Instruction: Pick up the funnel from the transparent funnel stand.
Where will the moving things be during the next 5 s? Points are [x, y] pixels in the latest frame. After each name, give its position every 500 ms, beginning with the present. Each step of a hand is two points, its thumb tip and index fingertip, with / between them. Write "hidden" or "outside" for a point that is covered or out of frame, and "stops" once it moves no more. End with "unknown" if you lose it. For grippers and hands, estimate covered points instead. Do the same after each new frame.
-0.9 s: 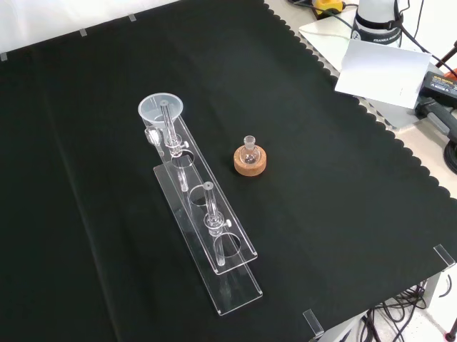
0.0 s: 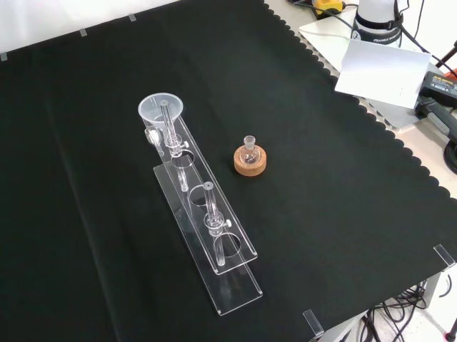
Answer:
five-fingered robot hand: outside outside outside outside [188, 40]/[132, 31] [189, 53]/[131, 44] [190, 76]/[129, 69] [189, 95]/[127, 92] [190, 104]/[128, 104] [189, 111]/[127, 113] [189, 117]/[128, 119]

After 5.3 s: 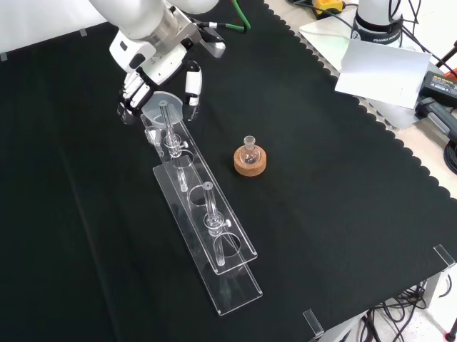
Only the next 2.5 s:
five-fingered robot hand: [190, 120]/[129, 122] [193, 113]/[130, 113] [194, 114]/[131, 116] [194, 118]/[132, 121] [190, 120]/[132, 124] [188, 118]/[139, 120]

